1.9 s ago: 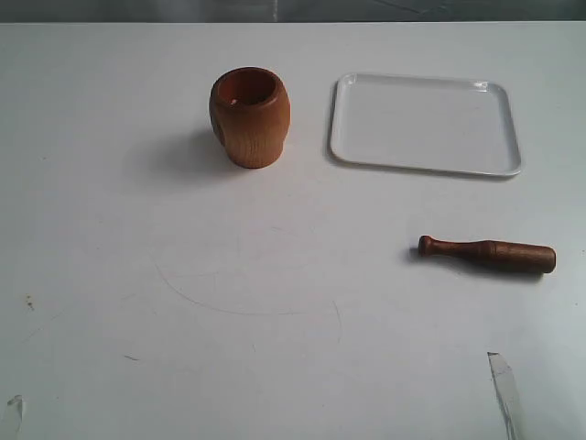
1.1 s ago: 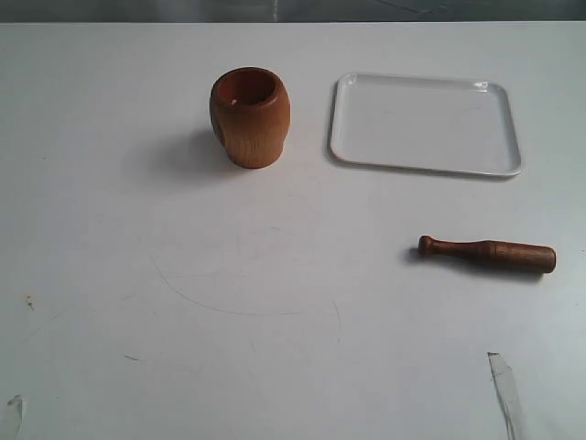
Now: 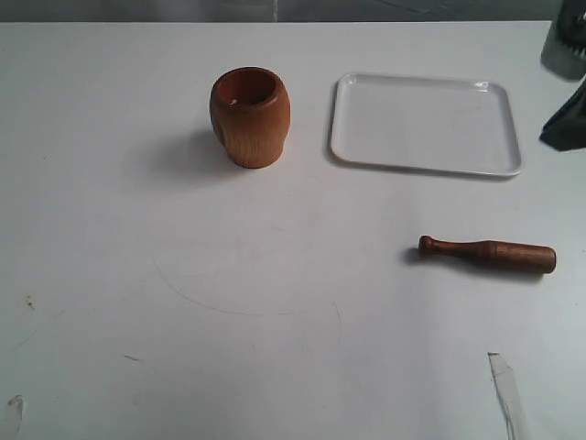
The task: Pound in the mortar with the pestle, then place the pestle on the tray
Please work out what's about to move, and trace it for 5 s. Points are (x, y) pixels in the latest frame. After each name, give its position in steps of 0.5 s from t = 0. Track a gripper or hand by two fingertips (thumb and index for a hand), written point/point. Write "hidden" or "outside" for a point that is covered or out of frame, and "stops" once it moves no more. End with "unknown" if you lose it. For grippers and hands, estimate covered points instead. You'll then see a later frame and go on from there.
brown wooden pestle: (490, 254) (490, 254) (490, 254) (490, 254) (486, 239) (392, 61) (283, 49) (240, 57) (238, 26) (228, 32) (225, 26)
robot's right gripper: (553, 138)/(553, 138) (490, 242)/(497, 196) (456, 272)/(464, 224) (448, 272)/(455, 230) (447, 245)/(450, 225) outside outside outside outside (198, 62)/(215, 48) outside

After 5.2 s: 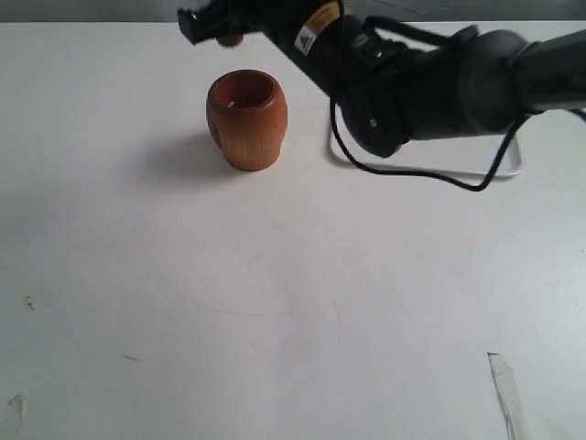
brown wooden pestle: (227, 7) (236, 60) hidden (269, 56) (428, 31) (460, 116) (438, 116) (425, 111) (422, 94) (419, 82) (419, 82)
robot's right gripper: outside outside outside (219, 43)/(238, 36) outside (427, 125)/(432, 107) (403, 97)/(426, 52) outside outside outside outside

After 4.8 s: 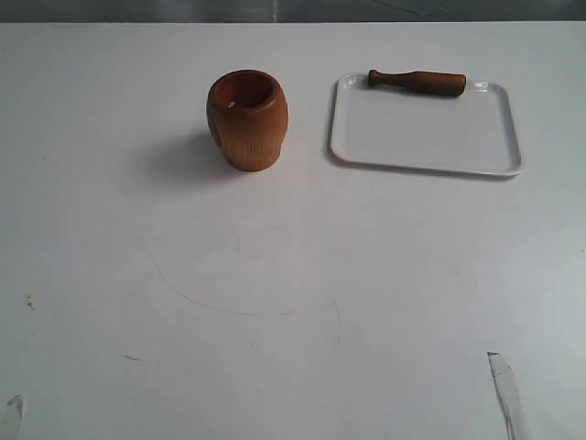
brown wooden pestle: (419, 82) (419, 82) (419, 82) (419, 82) (419, 82) (419, 82) (419, 82) (419, 82) (419, 82) (434, 102) (452, 126)
white rectangular tray: (425, 125) (425, 125) (425, 125) (425, 125) (425, 125) (425, 125) (425, 125) (425, 125) (425, 125) (441, 148) (461, 177)
robot's right gripper: outside outside outside (582, 139)/(582, 139) (559, 183)/(559, 183) (550, 237)/(550, 237) outside outside outside stops

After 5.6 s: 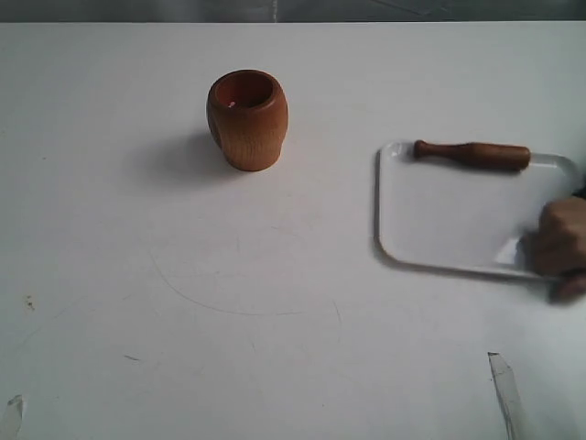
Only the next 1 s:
brown wooden pestle: (474, 155) (494, 205) (514, 256)
white rectangular tray: (484, 212) (493, 233) (502, 254)
human hand: (555, 295)/(537, 266) (569, 311)/(555, 287) (582, 327)/(573, 307)

